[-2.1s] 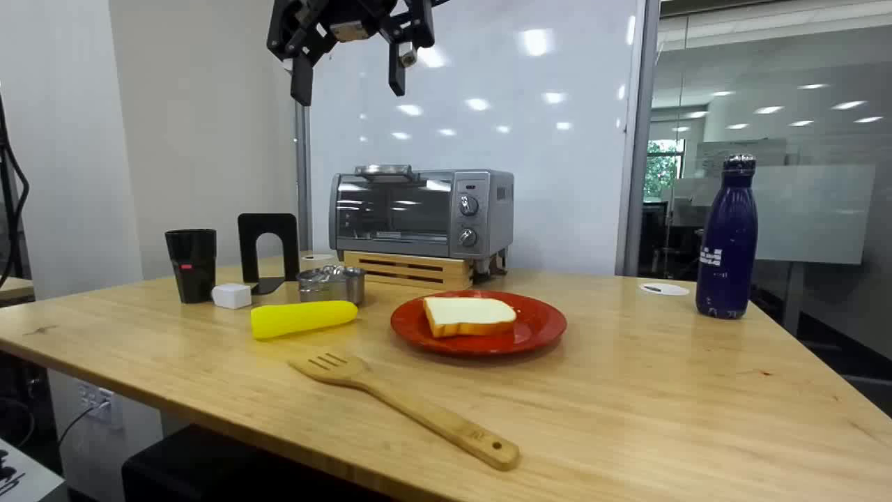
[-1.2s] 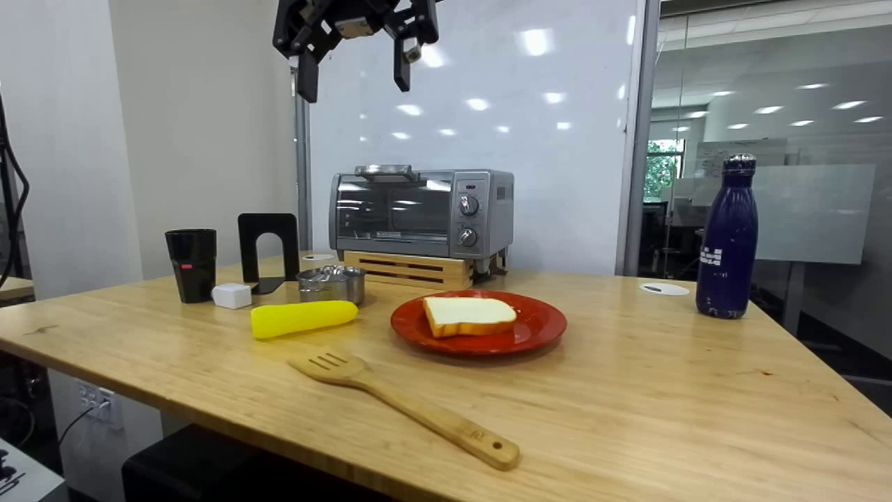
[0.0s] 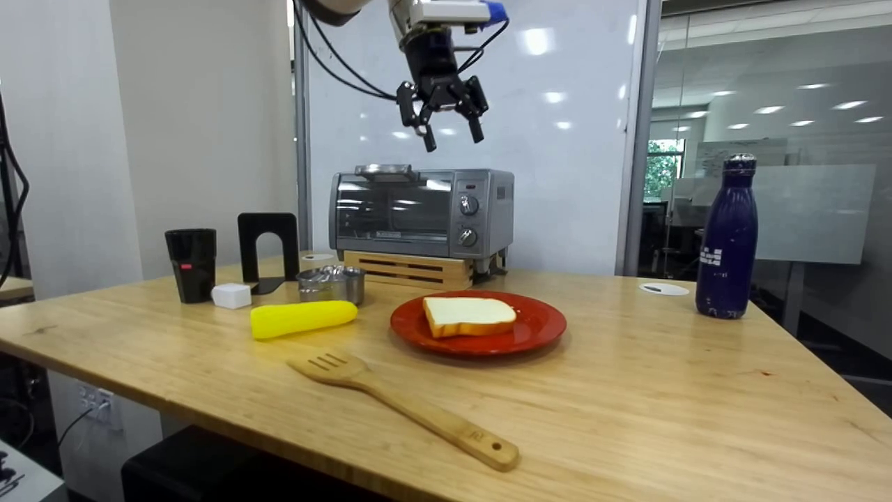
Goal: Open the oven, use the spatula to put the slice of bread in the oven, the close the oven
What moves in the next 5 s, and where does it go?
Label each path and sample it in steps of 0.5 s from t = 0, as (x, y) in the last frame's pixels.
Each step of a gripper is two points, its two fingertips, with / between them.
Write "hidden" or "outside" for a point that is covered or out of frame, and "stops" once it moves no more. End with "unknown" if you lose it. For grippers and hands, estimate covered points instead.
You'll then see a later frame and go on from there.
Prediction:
gripper: (477, 142)/(435, 151) (465, 146)/(428, 154) (465, 146)/(428, 154) (462, 148)/(427, 156) (436, 163)/(413, 171) (404, 169)/(388, 175) (381, 163)/(367, 169) (380, 155)/(363, 159) (373, 171)/(354, 174) (374, 180)/(352, 183) (361, 185)/(337, 187)

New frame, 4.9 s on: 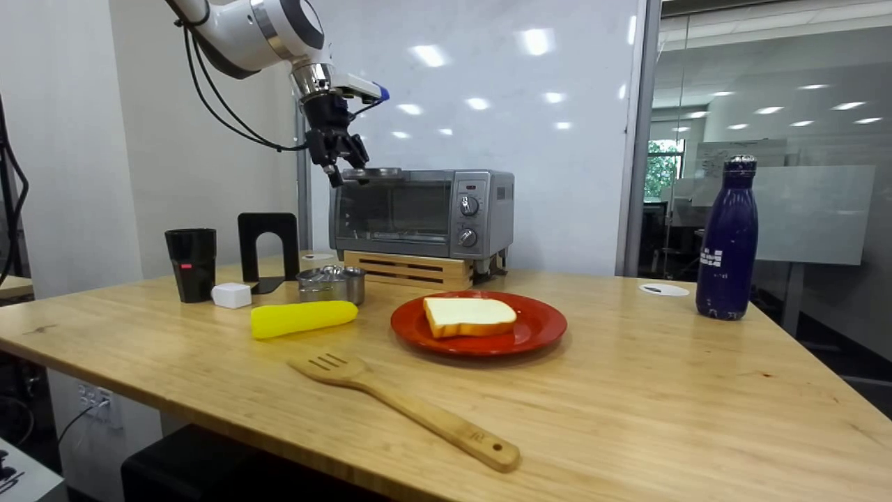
glass toaster oven door: (386, 213) (382, 217) (376, 222) (372, 229) (371, 230) (370, 234) (368, 240) (365, 252) stops
gripper: (363, 184)/(340, 186) (353, 191)/(325, 193) (342, 202)/(311, 205) (333, 214)/(299, 218) (333, 216)/(299, 221) (330, 221)/(298, 232) (321, 214)/(296, 229) (300, 202)/(275, 218) (335, 183)/(297, 196) (370, 173)/(319, 180) (369, 173)/(319, 180)

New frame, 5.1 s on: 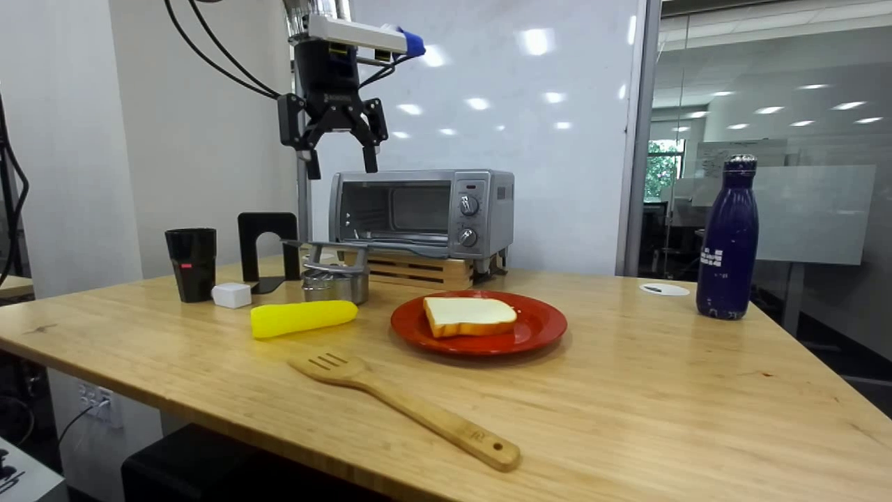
gripper: (370, 172)/(319, 180) (362, 172)/(298, 180) (383, 197)/(297, 210) (422, 226)/(330, 245) (419, 229)/(328, 249) (429, 299)/(339, 326) (462, 345)/(386, 390) (461, 374)/(399, 431) (466, 378)/(408, 437) (484, 382)/(433, 436) (478, 393)/(428, 444)

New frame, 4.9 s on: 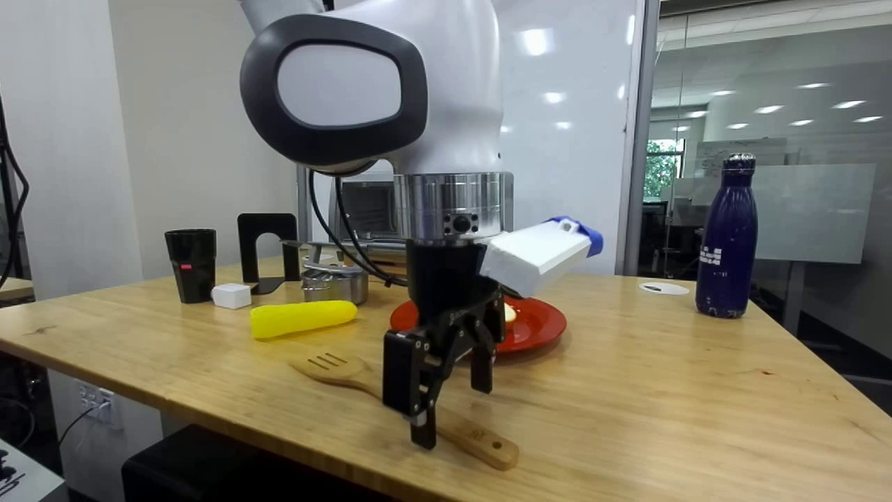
wooden slotted spatula: (399, 400) (399, 400) (399, 400) (399, 400) (399, 400) (399, 400) (398, 400) (397, 402) (396, 403) (392, 367) (446, 284)
gripper: (479, 393)/(429, 445) (471, 392)/(417, 439) (445, 398)/(378, 445) (452, 401)/(379, 451) (464, 390)/(396, 439) (468, 388)/(403, 434) (458, 403)/(396, 447) (450, 419)/(423, 439) (447, 422)/(429, 436) (443, 388)/(424, 401) (507, 304)/(488, 313)

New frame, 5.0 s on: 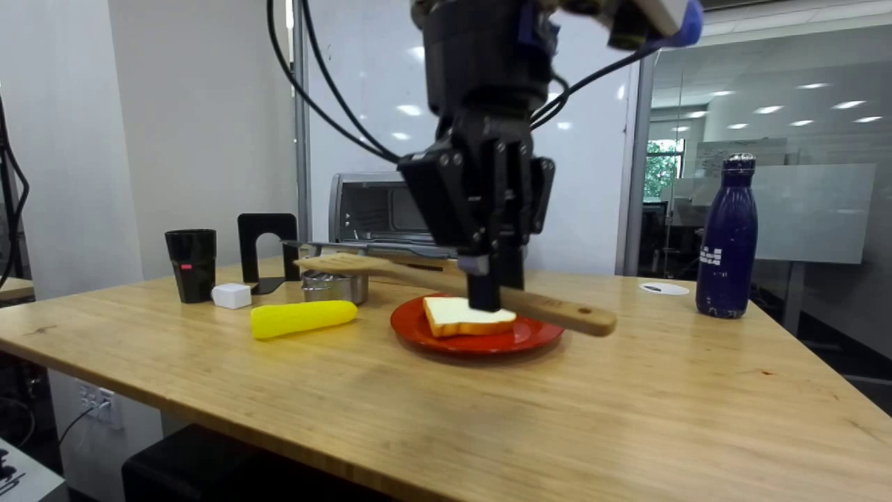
wooden slotted spatula: (446, 284) (559, 217) (631, 215) (635, 252) (606, 293) (597, 302) (594, 303) (616, 303) (616, 297) (615, 303) (615, 313)
gripper: (507, 304)/(488, 313) (637, 211)/(621, 217) (717, 212)/(702, 214) (705, 273)/(690, 273) (669, 311)/(655, 310) (662, 319)/(647, 318) (661, 319)/(646, 318) (682, 312)/(668, 311) (682, 294)/(669, 295) (673, 292)/(661, 293) (669, 316)/(656, 318)

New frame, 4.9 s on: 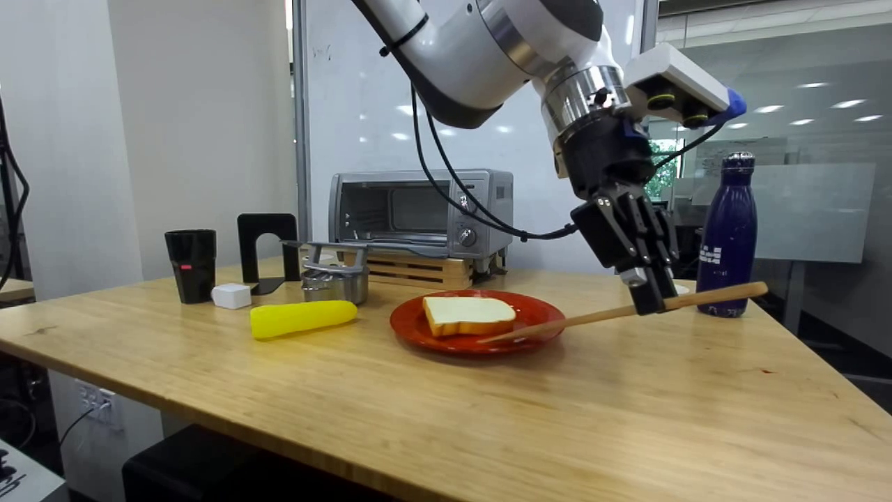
wooden slotted spatula: (616, 312) (612, 314) (599, 313) (573, 307) (545, 303) (540, 317) (535, 323) (529, 317) (525, 314) (522, 316) (518, 317)
slice of white bread: (468, 315) (468, 315) (465, 312) (457, 305) (449, 293) (449, 296) (449, 298) (445, 296) (445, 294) stops
gripper: (669, 312)/(656, 314) (666, 318)/(654, 321) (646, 312)/(635, 315) (617, 306)/(606, 309) (597, 308)/(585, 312) (593, 328)/(581, 333) (590, 337)/(579, 342) (579, 329)/(569, 334) (576, 325)/(566, 330) (570, 328)/(561, 334) (561, 328)/(552, 334)

